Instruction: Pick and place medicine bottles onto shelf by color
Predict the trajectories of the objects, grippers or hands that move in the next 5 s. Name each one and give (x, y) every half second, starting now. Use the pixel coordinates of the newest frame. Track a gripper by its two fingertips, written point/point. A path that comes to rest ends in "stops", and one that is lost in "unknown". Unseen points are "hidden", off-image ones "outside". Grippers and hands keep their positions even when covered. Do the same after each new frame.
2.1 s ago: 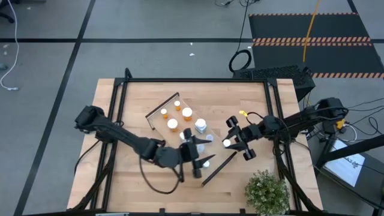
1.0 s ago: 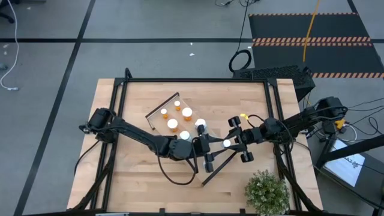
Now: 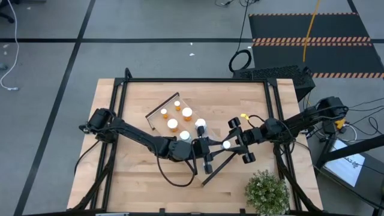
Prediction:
small white-capped light blue bottle: (226, 146) (225, 145) (224, 144) (224, 143) (225, 144) (225, 148) (222, 150) (218, 151) stops
robot's left gripper: (224, 144)/(225, 149) (224, 143)/(225, 148) (223, 143)/(224, 148) (223, 142)/(224, 147) (223, 143)/(224, 148) (218, 145)/(220, 157) (207, 147)/(209, 159) (203, 147)/(205, 159) stops
robot's right gripper: (226, 149)/(223, 141) (226, 147)/(223, 136) (225, 148)/(221, 137) (225, 148)/(221, 139) (225, 148)/(222, 142) (226, 152)/(224, 146) (218, 156)/(216, 151) stops

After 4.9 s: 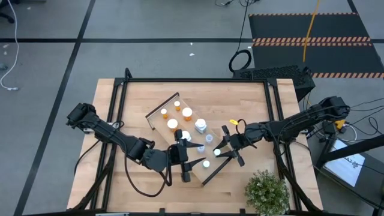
robot's left gripper: (203, 146)/(206, 157) (203, 146)/(206, 157) (198, 140)/(201, 152) (172, 123)/(177, 134) (167, 123)/(170, 129) (169, 131)/(169, 131) (165, 139)/(165, 139) (157, 140)/(157, 140) (157, 140)/(157, 140) (154, 136)/(154, 136) (154, 134)/(154, 134)
robot's right gripper: (216, 156)/(213, 151) (216, 158)/(213, 150) (221, 154)/(217, 143) (232, 130)/(231, 124) (238, 123)/(238, 122) (235, 125)/(235, 125) (234, 127)/(234, 127) (235, 128)/(235, 128) (237, 129)/(237, 129) (238, 128)/(238, 128) (240, 128)/(240, 128)

